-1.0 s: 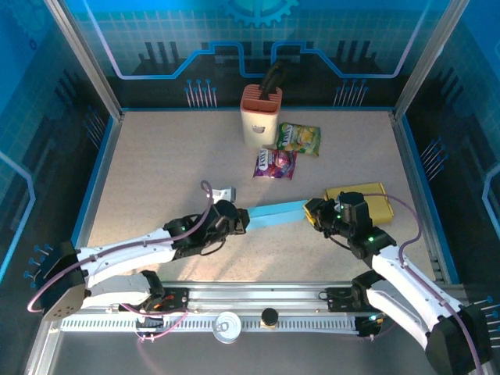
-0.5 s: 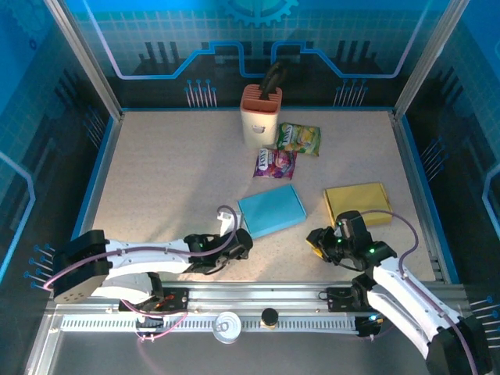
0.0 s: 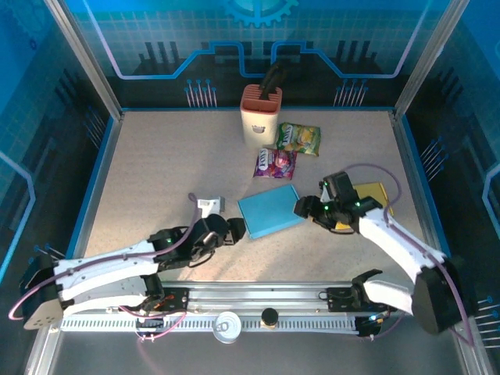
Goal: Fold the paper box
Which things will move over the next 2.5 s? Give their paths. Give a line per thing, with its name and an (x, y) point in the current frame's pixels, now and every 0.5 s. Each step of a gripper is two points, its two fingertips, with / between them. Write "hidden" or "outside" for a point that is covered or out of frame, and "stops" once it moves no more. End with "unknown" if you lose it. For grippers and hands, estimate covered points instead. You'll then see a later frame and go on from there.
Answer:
blue paper box: (272, 211) (271, 211) (260, 215) stops
robot's left gripper: (228, 223)/(242, 222) (210, 222)/(225, 221) (202, 222)/(220, 220) (164, 210)/(193, 201) (149, 197)/(179, 193) (162, 184)/(189, 185)
robot's right gripper: (297, 211)/(311, 218) (290, 210)/(305, 212) (282, 208)/(299, 208) (341, 187)/(371, 194) (332, 185)/(360, 186) (330, 180)/(357, 180)

